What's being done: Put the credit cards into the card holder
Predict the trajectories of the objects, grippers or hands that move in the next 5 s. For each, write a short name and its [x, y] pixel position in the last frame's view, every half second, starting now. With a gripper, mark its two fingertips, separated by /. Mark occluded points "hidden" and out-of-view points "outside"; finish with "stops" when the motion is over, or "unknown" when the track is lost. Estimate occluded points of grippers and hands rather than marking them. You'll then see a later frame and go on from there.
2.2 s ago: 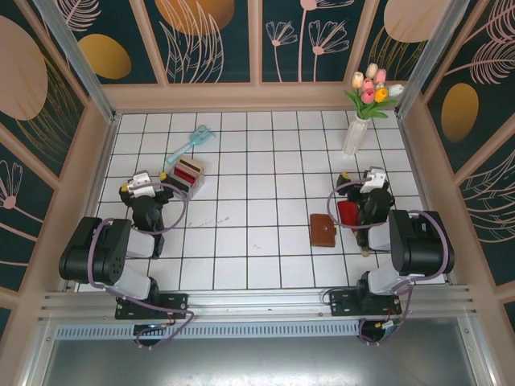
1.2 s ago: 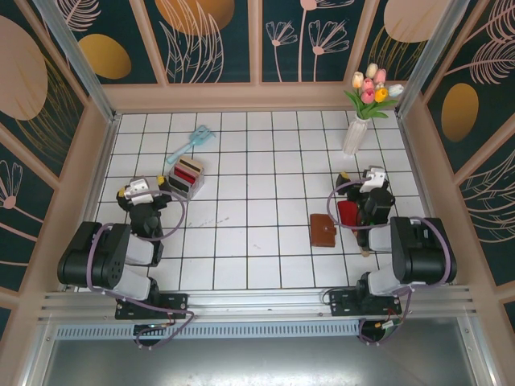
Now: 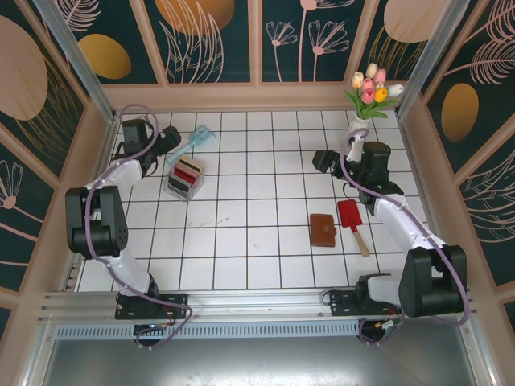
clear plastic box of cards: [185, 178] [185, 178] [199, 181] [223, 186] [238, 193] [250, 198] [258, 198] stops
brown leather card holder: [323, 230] [323, 230] [323, 230] [323, 230] [322, 230] [313, 230] [291, 234] stops
gold credit card with black stripe: [191, 166] [191, 166] [205, 169] [229, 174] [245, 180] [256, 185] [264, 186] stops
robot's left gripper: [153, 148]/[174, 135] [166, 168]/[183, 153] [179, 170]/[193, 155] [211, 174]/[224, 161] [221, 183]/[235, 170] [236, 190]/[250, 177] [241, 189]/[255, 175] [242, 196]/[254, 189] [268, 229]/[278, 223] [275, 231]/[284, 225] [281, 229]/[289, 224]
robot's right gripper: [316, 155]/[336, 161] [317, 160]/[337, 169] [316, 167]/[336, 176] [321, 190]/[337, 200] [324, 218]/[338, 228] [313, 222]/[325, 229] [289, 229]/[301, 233] [296, 228]/[303, 229] [300, 239]/[306, 240] stops

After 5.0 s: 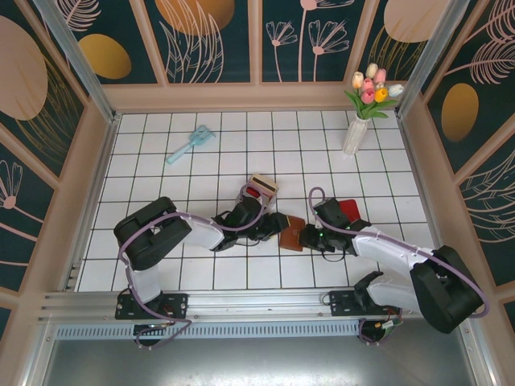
brown leather card holder: [292, 233] [294, 230] [294, 230] [293, 230] [291, 228] [291, 224] [286, 225] [278, 227] [275, 228] stops
robot's left gripper: [281, 229]/[289, 224] [287, 227]/[289, 226] [287, 227]/[289, 226] [286, 227]/[287, 226] [284, 222]/[285, 221] [283, 221]/[284, 221] [280, 222]/[285, 220] [264, 227]/[279, 221] [260, 226]/[280, 221] [264, 224]/[275, 222] [260, 224]/[263, 224]
robot's right gripper: [301, 240]/[306, 241] [299, 228]/[309, 231] [295, 226]/[308, 232] [295, 227]/[304, 230] [313, 236]/[318, 237] [306, 219]/[317, 225] [306, 225]/[306, 225] [294, 222]/[294, 222] [290, 219]/[290, 219] stops

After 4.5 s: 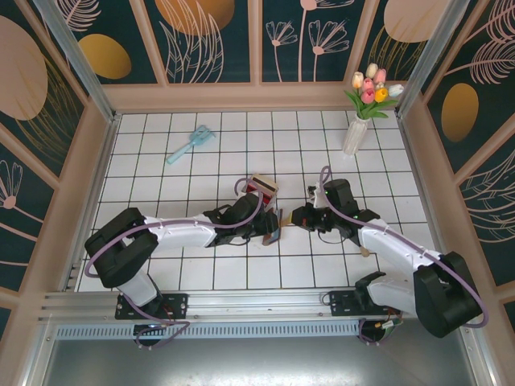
brown leather card holder: [273, 227] [272, 230] [271, 233] [271, 232] [271, 234] [269, 236] [266, 237] [262, 238] [265, 238] [270, 237] [272, 237]
robot's left gripper: [264, 224]/[275, 222] [260, 224]/[262, 224] [255, 231]/[256, 231] [256, 231]/[257, 230] [255, 231]/[256, 230] [243, 238]/[252, 235] [236, 235]/[250, 232] [233, 234]/[242, 233] [229, 223]/[242, 220] [221, 198]/[234, 189] [236, 204]/[245, 196]
robot's right gripper: [290, 219]/[290, 219] [292, 217]/[293, 217] [304, 219]/[313, 222] [280, 209]/[284, 209] [281, 225]/[287, 226] [286, 231]/[293, 232] [284, 230]/[293, 230] [283, 231]/[290, 231] [284, 209]/[293, 211] [276, 181]/[288, 182] [265, 180]/[277, 181]

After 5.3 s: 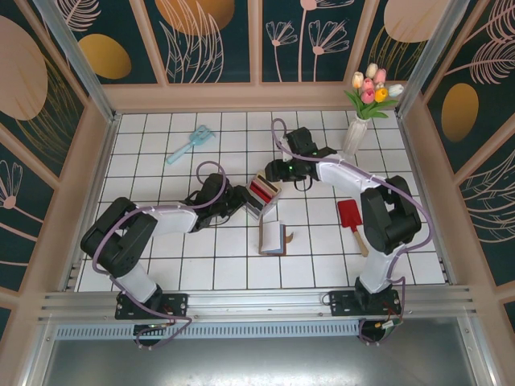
gold credit card with black stripe: [268, 183] [270, 183] [270, 183] [272, 182] [273, 182] [273, 182] [273, 181] [273, 180] [272, 178] [271, 172] [272, 162]
robot's left gripper: [241, 201]/[248, 195] [242, 201]/[249, 195] [241, 201]/[249, 195] [240, 203]/[250, 196] [242, 202]/[251, 195] [243, 201]/[251, 195] [243, 201]/[251, 195] [243, 201]/[252, 195] [243, 201]/[252, 195] [240, 201]/[251, 193] [235, 181]/[248, 172]
robot's right gripper: [269, 175]/[282, 175] [266, 179]/[282, 174] [267, 180]/[282, 173] [271, 175]/[284, 169] [270, 176]/[284, 170] [272, 177]/[285, 171] [273, 175]/[282, 171] [274, 173]/[279, 171] [274, 171]/[274, 171] [271, 167]/[271, 167] [280, 156]/[280, 156]

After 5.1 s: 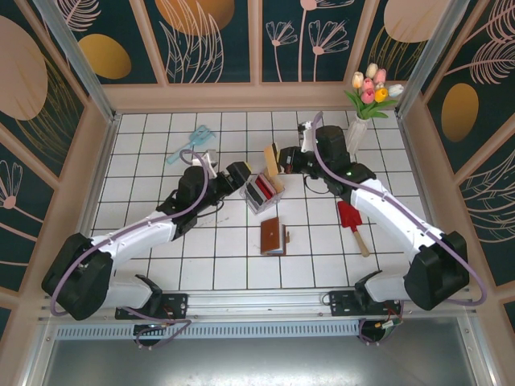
brown leather card holder: [273, 236] [273, 236] [273, 236] [273, 236] [273, 236] [273, 236] [273, 236] [272, 237] [269, 237] [265, 236] [262, 236]
gold credit card with black stripe: [272, 160] [268, 160] [264, 163] [266, 163] [268, 162] [280, 174] [300, 192] [304, 202] [299, 206] [292, 210] [289, 212]
robot's left gripper: [238, 176]/[249, 167] [251, 171]/[258, 162] [253, 170]/[258, 161] [257, 167]/[259, 163] [258, 164]/[258, 164] [259, 170]/[262, 165] [261, 210]/[283, 206] [255, 229]/[280, 230] [261, 228]/[273, 228] [259, 223]/[260, 223] [250, 218]/[271, 215]
robot's right gripper: [279, 155]/[279, 155] [275, 156]/[275, 156] [272, 158]/[272, 158] [274, 158]/[274, 159] [275, 158]/[275, 158] [279, 166]/[279, 166] [306, 189]/[307, 189] [311, 200]/[311, 200] [307, 202]/[307, 203] [297, 203]/[297, 203] [296, 209]/[296, 209]

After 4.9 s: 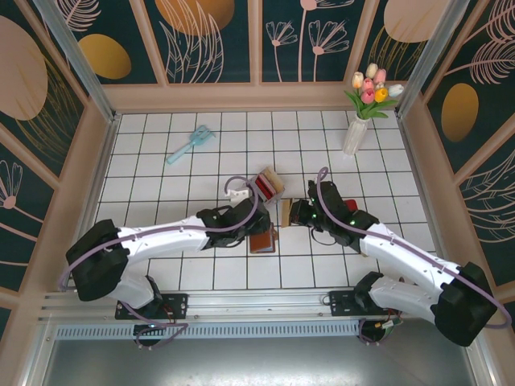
gold credit card with black stripe: [287, 213] [294, 210] [301, 206] [303, 205] [295, 208] [278, 209] [272, 219] [285, 224] [288, 227] [282, 226] [272, 228]
robot's left gripper: [245, 221]/[264, 218] [251, 221]/[275, 217] [248, 222]/[270, 220] [252, 221]/[262, 220] [252, 217]/[252, 217] [246, 217]/[247, 217] [248, 217]/[248, 217] [247, 218]/[248, 218] [244, 224]/[244, 223] [242, 228]/[243, 227] [245, 228]/[246, 228]
robot's right gripper: [293, 209]/[293, 209] [304, 204]/[304, 204] [308, 203]/[308, 203] [308, 203]/[308, 203] [300, 205]/[301, 206] [285, 206]/[285, 206] [274, 212]/[275, 212] [289, 220]/[289, 220] [291, 223]/[292, 223] [288, 220]/[288, 220] [277, 225]/[277, 225]

